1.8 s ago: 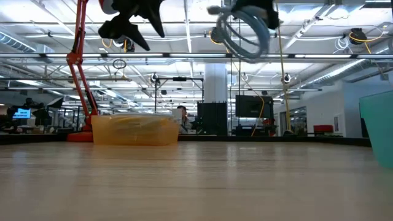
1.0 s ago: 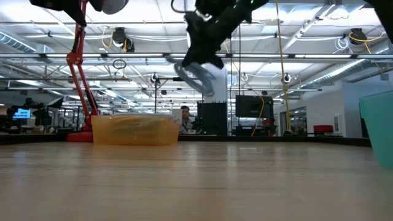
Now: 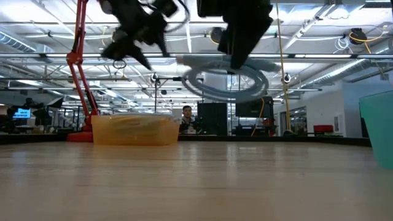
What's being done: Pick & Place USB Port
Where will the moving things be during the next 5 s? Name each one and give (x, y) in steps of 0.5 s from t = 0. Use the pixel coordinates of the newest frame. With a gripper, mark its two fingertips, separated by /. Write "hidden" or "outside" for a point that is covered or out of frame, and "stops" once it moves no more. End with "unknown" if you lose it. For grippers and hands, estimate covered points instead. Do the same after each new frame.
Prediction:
coiled light blue USB cable: (226, 79) (243, 122) (257, 132) (271, 139) (276, 109) (275, 75) (267, 80) (261, 80) (260, 72) (249, 76) (209, 93)
robot's left gripper: (149, 68)/(164, 55) (183, 94)/(195, 84) (208, 113)/(221, 103) (226, 123)/(238, 114) (234, 111)/(245, 94) (227, 106)/(238, 91) (226, 100)/(236, 83) (220, 102)/(230, 87) (220, 98)/(225, 87) (213, 92)/(214, 90) (193, 111)/(193, 111)
robot's right gripper: (231, 81)/(230, 83) (246, 120)/(245, 123) (257, 142)/(255, 144) (274, 153)/(272, 155) (285, 117)/(282, 119) (281, 72)/(279, 75) (265, 84)/(263, 86) (261, 77)/(260, 80) (262, 65)/(260, 69) (264, 61)/(262, 65) (284, 15)/(276, 44)

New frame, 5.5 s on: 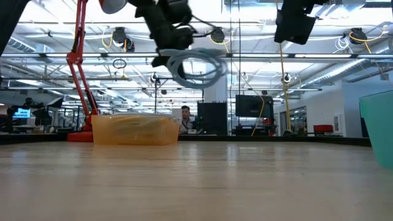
coiled light blue USB cable: (195, 68) (163, 89) (156, 101) (152, 107) (149, 107) (146, 111) (149, 114) stops
robot's left gripper: (184, 78)/(185, 77) (151, 91)/(151, 90) (153, 109)/(153, 109) (137, 116)/(137, 116) (142, 115)/(142, 115) (145, 119)/(145, 119) (147, 121)/(148, 121) (147, 121)/(148, 122) (147, 109)/(149, 109) (140, 103)/(139, 102) (141, 106)/(137, 109)
robot's right gripper: (278, 30)/(275, 51) (247, 49)/(249, 60) (239, 40)/(242, 48) (244, 45)/(248, 52) (245, 50)/(249, 56) (243, 49)/(248, 55) (241, 49)/(245, 56) (239, 49)/(243, 55) (239, 49)/(243, 56) (237, 48)/(241, 55) (233, 54)/(236, 63)

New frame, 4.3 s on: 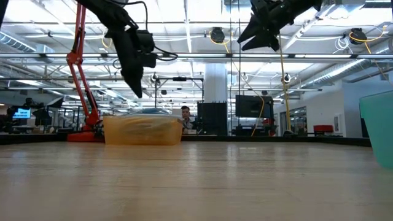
robot's left gripper: (142, 97)/(143, 97) (142, 108)/(138, 108) (148, 105)/(145, 107) (147, 111)/(144, 112) (146, 111)/(146, 111) (151, 110)/(151, 110) (151, 121)/(151, 121) (150, 120)/(150, 120) (156, 111)/(156, 111) (162, 100)/(162, 101) (167, 94)/(168, 95)
robot's right gripper: (238, 47)/(242, 54) (236, 59)/(240, 68) (232, 50)/(235, 60) stops

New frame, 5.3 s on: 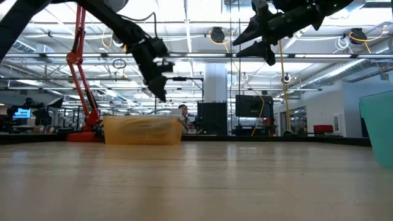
coiled light blue USB cable: (152, 118) (152, 118) (152, 119) (154, 120) (155, 120) (157, 120) (158, 120) stops
translucent orange pouch: (142, 130) (142, 130) (142, 130) (145, 130) (147, 130) (150, 130) (152, 130) (154, 130) stops
robot's left gripper: (165, 98)/(168, 99) (165, 103)/(167, 105) (166, 115)/(167, 116) (161, 118)/(161, 118) (162, 118)/(162, 118) (160, 119)/(160, 119) (160, 118)/(160, 118) (158, 118)/(158, 118) (158, 119)/(158, 119) (160, 119)/(160, 119) (162, 118)/(162, 118)
robot's right gripper: (232, 49)/(235, 59) (233, 53)/(237, 62) (236, 57)/(240, 66) (236, 58)/(240, 66) (236, 58)/(240, 67) (236, 59)/(240, 67) (236, 59)/(240, 68) (237, 61)/(241, 69) (233, 56)/(235, 68) (196, 60)/(197, 71) (182, 116)/(185, 118)

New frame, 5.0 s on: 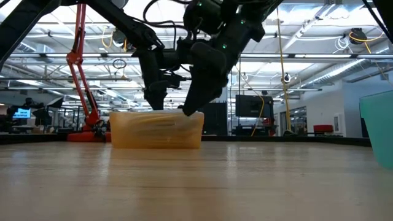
robot's left gripper: (162, 118)/(162, 118) (162, 118)/(162, 118) (162, 118)/(162, 118) (160, 124)/(160, 124) (154, 125)/(154, 125) (151, 120)/(151, 121) (151, 115)/(150, 118) (150, 118)/(149, 119) (148, 118)/(148, 118) (149, 114)/(148, 117) (156, 103)/(155, 108)
robot's right gripper: (182, 116)/(185, 118) (187, 125)/(188, 126) (190, 134)/(190, 134) (186, 150)/(186, 150) (185, 147)/(185, 147) (184, 147)/(184, 147) (183, 146)/(183, 146) (181, 144)/(181, 144) (179, 143)/(179, 143) stops

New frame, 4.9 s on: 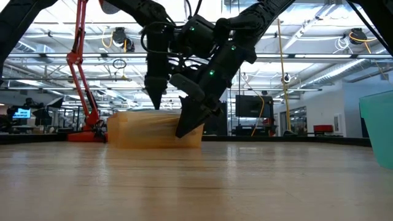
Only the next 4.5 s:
robot's left gripper: (158, 104)/(156, 109) (144, 112)/(151, 109) (147, 112)/(153, 108) (142, 111)/(147, 111) (137, 113)/(141, 114) (132, 122)/(135, 121) (133, 121)/(133, 121) (136, 117)/(136, 117) (151, 106)/(151, 105) (136, 117)/(136, 117)

